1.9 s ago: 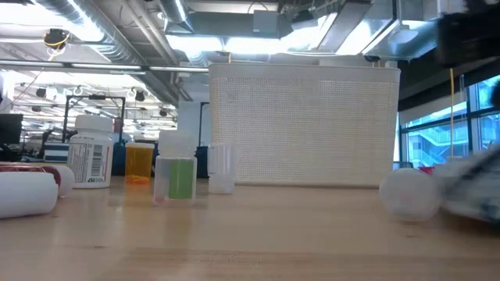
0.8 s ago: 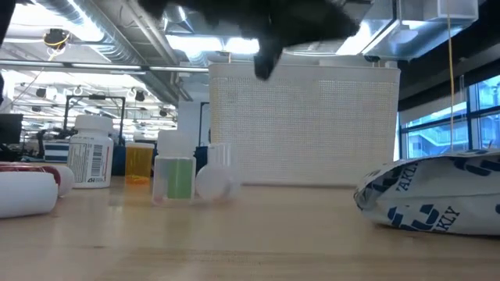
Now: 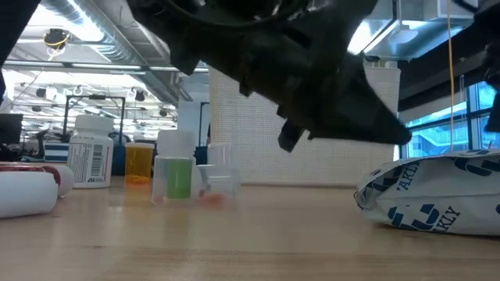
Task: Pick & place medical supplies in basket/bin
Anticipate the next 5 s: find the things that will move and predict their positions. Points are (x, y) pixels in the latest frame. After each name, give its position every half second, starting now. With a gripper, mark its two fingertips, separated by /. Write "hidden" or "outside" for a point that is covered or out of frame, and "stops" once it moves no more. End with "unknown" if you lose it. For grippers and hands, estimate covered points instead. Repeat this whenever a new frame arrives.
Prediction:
white packet with blue print: (439, 193) (434, 187) (428, 187) (430, 189) (436, 190) hidden (273, 2) (277, 41) hidden hidden hidden
robot's left gripper: (403, 140)/(403, 140) (384, 166)/(384, 166) (385, 171)/(385, 171) (387, 165)/(389, 163) outside outside outside outside outside outside outside
robot's right gripper: (494, 129)/outside (458, 152)/outside (400, 149)/(444, 198) (421, 153)/(444, 182) (425, 80)/(440, 117) outside outside (274, 58)/(279, 59) (268, 95)/(272, 101) (259, 125)/(268, 131) (256, 125)/(266, 131)

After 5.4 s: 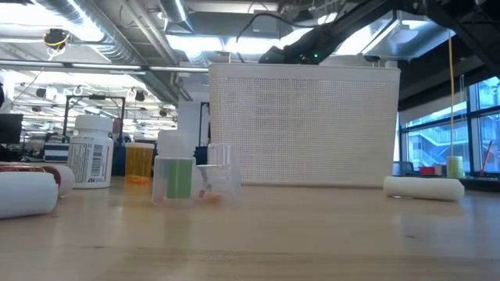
robot's left gripper: outside outside outside outside (137, 8)/outside (133, 34)/(121, 12) (142, 32)/(134, 11) (141, 54)/(135, 26) (107, 89)/(124, 83) (106, 90)/(121, 88) (92, 109)/(107, 105)
robot's right gripper: (252, 133)/(263, 140) (245, 134)/(263, 145) (241, 97)/(259, 110) (235, 7)/(248, 29) outside (290, 24)/(298, 50) (317, 26)/(316, 59) (328, 47)/(325, 81) (323, 42)/(320, 76) (319, 36)/(316, 72) (316, 32)/(314, 69)

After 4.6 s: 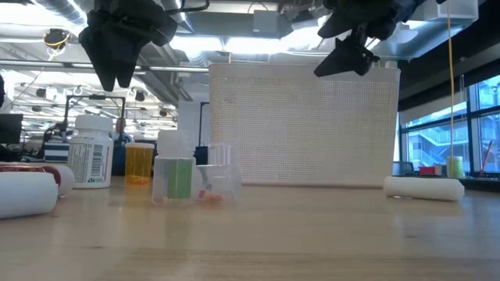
white medicine bottle with barcode label: (91, 152) (91, 152) (91, 152) (149, 107) (208, 61) (267, 16) hidden hidden hidden hidden hidden
robot's left gripper: (108, 91)/(123, 87) (93, 112)/(109, 108) (87, 129)/(102, 126) (91, 121)/(99, 118) outside (252, 15)/(259, 1) (286, 86)/(295, 79) (283, 133)/(292, 130) (281, 146)/(289, 145) stops
robot's right gripper: (317, 33)/(315, 70) (315, 30)/(313, 68) (312, 26)/(310, 65) (312, 26)/(309, 65) (311, 27)/(310, 66) outside/(334, 10) outside/(346, 2) outside/(344, 4) outside/(341, 8) stops

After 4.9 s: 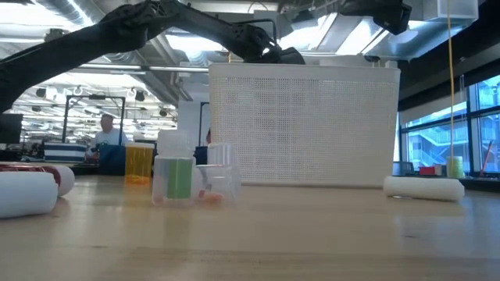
white gauze roll: (423, 188) (423, 188) (423, 188) (423, 188) (423, 188) hidden hidden hidden (305, 57) hidden hidden
robot's left gripper: (284, 145)/(293, 144) (282, 135)/(294, 134) (273, 73)/(286, 65) outside outside outside outside outside outside outside outside
robot's right gripper: outside/(341, 8) outside/(343, 8) outside/(365, 31) outside/(372, 32) (395, 101)/(403, 119) (417, 180)/(424, 174) (440, 194)/(441, 192) (332, 18)/(333, 22) (303, 26)/(305, 27) (301, 107)/(304, 107) (307, 132)/(310, 132)

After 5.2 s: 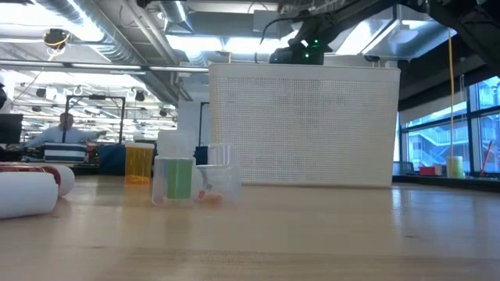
white gauze roll: (27, 194) (27, 194) (27, 194) (27, 194) (27, 194) (27, 194) (27, 194) (26, 194) (24, 186) (24, 155) hidden
robot's left gripper: outside outside outside outside outside (118, 49)/outside (2, 146)/outside outside outside (23, 115)/(24, 113) outside
robot's right gripper: (307, 133)/(313, 133) (304, 131)/(321, 130) (280, 86)/(297, 88) (276, 49)/(288, 55) outside outside outside outside outside outside outside

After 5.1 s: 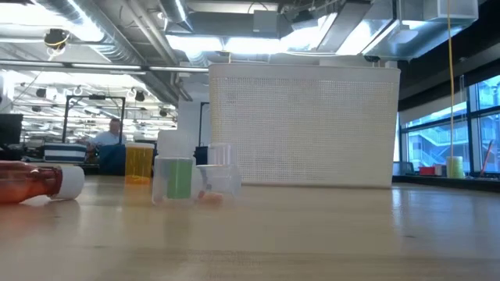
robot's left gripper: outside outside outside outside outside outside outside outside (181, 16)/(181, 4) (180, 16)/(183, 2) (177, 15)/outside
robot's right gripper: outside outside outside outside (296, 53)/(299, 55) (308, 125)/(311, 125) (314, 157)/(318, 156) (307, 157)/(325, 156) (283, 99)/(304, 105) outside/(272, 21) outside/(238, 11)

